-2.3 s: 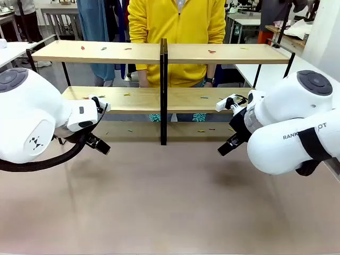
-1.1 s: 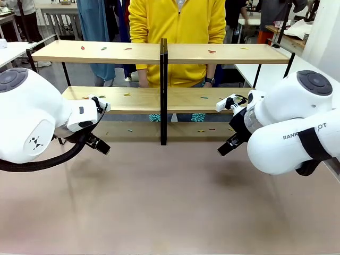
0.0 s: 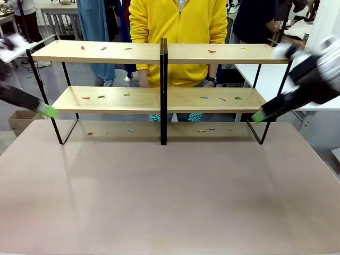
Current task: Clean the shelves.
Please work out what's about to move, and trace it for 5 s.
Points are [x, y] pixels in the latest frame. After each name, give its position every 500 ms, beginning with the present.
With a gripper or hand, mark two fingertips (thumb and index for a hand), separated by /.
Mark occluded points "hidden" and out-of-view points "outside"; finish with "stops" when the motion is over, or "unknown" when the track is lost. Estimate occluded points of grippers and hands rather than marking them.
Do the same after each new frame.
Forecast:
turquoise microfiber duster: [197, 108] [189, 85] [180, 61] [165, 22] [186, 10] [205, 0] [213, 0] [219, 0] [222, 7] [223, 12] [223, 16]
hand on the right: [201, 97]/[202, 104] [196, 76]/[196, 83] [192, 55]/[190, 62] [179, 22]/[184, 33] [195, 10]/[195, 15] [209, 0]/[204, 0] [211, 0]/[203, 2] [219, 5]/[202, 9] [224, 13]/[201, 18] [224, 19]/[201, 21] [224, 23]/[201, 21]
robot's left gripper: [59, 116]/[46, 111] outside [38, 51]/[4, 28] [49, 55]/[16, 38] [49, 45]/[10, 43] [60, 50]/[20, 47] [84, 53]/[45, 47] [94, 56]/[57, 49] stops
robot's right gripper: [273, 117]/[253, 121] [316, 56]/[285, 63] [307, 31]/[267, 47] [313, 25]/[272, 41] [310, 30]/[270, 45] [308, 32]/[269, 47] [309, 33]/[270, 47] [309, 34]/[271, 48] [307, 36]/[269, 49] [295, 17]/[255, 32] [277, 24]/[236, 36]

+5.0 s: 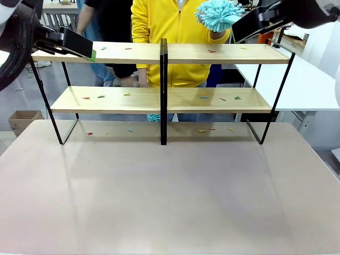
hand on the right: [224, 23]/[201, 21] [224, 24]/[202, 21] [224, 25]/[202, 21] [224, 25]/[202, 21] [224, 25]/[202, 21] [224, 25]/[202, 22] [224, 25]/[203, 18] [225, 26]/[204, 15] [226, 26]/[205, 15] [226, 25]/[205, 14] [227, 26]/[208, 19]
robot's right gripper: [277, 24]/[236, 36] [279, 27]/[237, 37] [278, 27]/[237, 38] [277, 28]/[236, 37] [266, 41]/[245, 19] [273, 44]/[254, 17] [257, 46]/[245, 17] [233, 44]/[222, 16] [234, 38]/[226, 15] [228, 30]/[226, 25] [230, 29]/[228, 24]

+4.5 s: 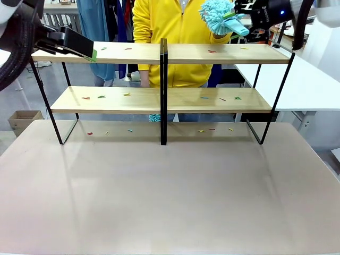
turquoise microfiber duster: [224, 18] [224, 19] [226, 13] [319, 9] hidden hidden hidden hidden hidden hidden [316, 130]
turquoise microfiber duster: [154, 109] [154, 109] [157, 109] [153, 117] hidden [158, 118] [179, 100] [188, 80] [183, 61] [177, 42] [185, 32]
hand on the left: [150, 101]/[147, 107] [151, 102]/[148, 108] [155, 103]/[152, 109] [148, 114]/[144, 119] [147, 118]/[142, 123] [152, 116]/[149, 121] [168, 91]/[164, 98] [173, 61]/[169, 68] [172, 36]/[168, 43] [173, 21]/[168, 30] [184, 15]/[178, 24]
hand on the right: [226, 25]/[205, 14] [227, 26]/[208, 19] [194, 70]/[195, 76] [208, 106]/[209, 112] [208, 117]/[210, 122] [202, 114]/[200, 120] [195, 92]/[193, 99] [195, 83]/[193, 92] [200, 87]/[199, 97] [205, 94]/[206, 103] [209, 99]/[211, 107]
robot's right gripper: [228, 30]/[226, 25] [230, 29]/[228, 24] [232, 23]/[231, 19] [331, 8]/[331, 2] outside outside outside outside outside outside outside

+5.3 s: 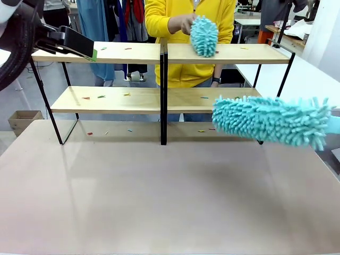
turquoise microfiber duster: [301, 123] [339, 165] [339, 172] [339, 180] [339, 169] [338, 159] [324, 149] [284, 125] [268, 115] [255, 109] [232, 100]
turquoise microfiber duster: [202, 34] [230, 35] [243, 36] [256, 38] [259, 27] [262, 17] [203, 83] [154, 111] [154, 120] hidden [156, 105]
red paper scrap: [216, 52] hidden hidden hidden hidden hidden hidden hidden [290, 133] stops
hand on the left: [198, 18]/[193, 28] [219, 22]/[216, 32] [231, 23]/[228, 32] [244, 23]/[240, 32] [242, 21]/[239, 30] [241, 18]/[238, 29] [190, 76]/[187, 82] [156, 104]/[152, 110] [151, 115]/[147, 120] [149, 112]/[145, 117] [151, 92]/[147, 97]
hand on the right: [209, 99]/[211, 107] [211, 99]/[212, 107] [213, 99]/[215, 107] [216, 99]/[217, 107] [217, 99]/[219, 107] [218, 99]/[220, 107] [220, 99]/[222, 106] [215, 104]/[217, 111] [209, 111]/[211, 118] [209, 113]/[209, 119] [211, 109]/[208, 116]
robot's right gripper: outside outside outside outside outside outside outside [314, 130]/[312, 129] [297, 124]/[295, 123] [273, 118]/[271, 117] [246, 112]/[244, 111]

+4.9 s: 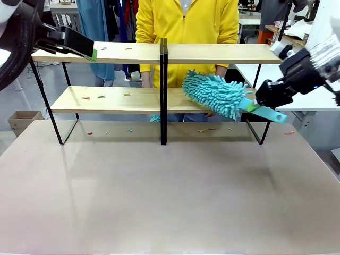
turquoise microfiber duster: [233, 100] [227, 103] [238, 102] [253, 101] [247, 104] [266, 112] [318, 54] hidden hidden hidden hidden
turquoise microfiber duster: [155, 115] [161, 64] [146, 40] [126, 23] [92, 20] [64, 18] [50, 26] [59, 34] [98, 68] [136, 102] [148, 120]
pale green paper scrap: [104, 48] [104, 48] [104, 48] [104, 48] hidden hidden hidden hidden hidden [45, 165] [45, 165]
orange-red paper scrap: [128, 49] [128, 49] [127, 49] [126, 49] hidden hidden hidden hidden hidden [47, 167] [47, 167]
hand on the left: [152, 103]/[148, 108] [149, 49]/[143, 54] [137, 23]/[131, 29] [123, 3]/[117, 12] [92, 1]/[85, 3] outside outside outside outside [147, 109]/[146, 115] [143, 114]/[138, 118]
hand on the right: [210, 110]/[206, 117] [216, 105]/[216, 112] [212, 103]/[213, 110] [206, 101]/[208, 108] [203, 99]/[205, 106] [200, 97]/[201, 105] [199, 98]/[200, 105] [199, 99]/[200, 106] [198, 100]/[199, 108] [197, 102]/[198, 109] [197, 111]/[199, 117]
robot's right gripper: [251, 112]/[248, 111] [242, 116]/[240, 115] [268, 114]/[265, 112] [259, 115]/[256, 113] [249, 114]/[246, 112] [289, 125]/[288, 123] outside outside outside stops

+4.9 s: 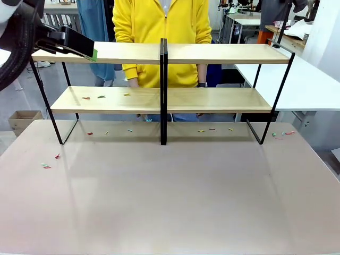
turquoise microfiber duster: hidden hidden [258, 154] [242, 178] [213, 186] [164, 168] [157, 152] [134, 168] [105, 195] [109, 193] [117, 170]
turquoise microfiber duster: [148, 120] hidden [142, 117] [166, 102] [184, 97] [195, 109] [210, 112] [227, 114] [241, 115] [245, 110] hidden
yellow paper scrap: [201, 131] [201, 131] hidden hidden [201, 131] hidden hidden hidden hidden hidden [258, 131]
thin yellow paper scrap: [231, 129] [231, 129] hidden hidden [231, 129] hidden [231, 129] hidden hidden hidden [258, 128]
hand on the left: [144, 113]/[139, 117] [138, 117]/[133, 123] [138, 107]/[134, 113] [160, 86]/[156, 92] [178, 76]/[174, 83] [193, 82]/[187, 89] [207, 84]/[202, 90] [217, 84]/[213, 90] outside outside [197, 81]/[191, 88]
hand on the right: [197, 110]/[198, 116] [199, 117]/[201, 123] [199, 106]/[201, 112] [206, 101]/[208, 108] [210, 99]/[212, 106] outside outside outside outside outside outside
robot's right gripper: outside outside [316, 159]/[318, 159] [326, 178]/[329, 179] [239, 185]/[239, 186] [186, 171]/[184, 172] [186, 162]/[184, 163] [168, 171]/[166, 172] [153, 198]/[152, 200] [158, 195]/[157, 196] [156, 178]/[155, 179]

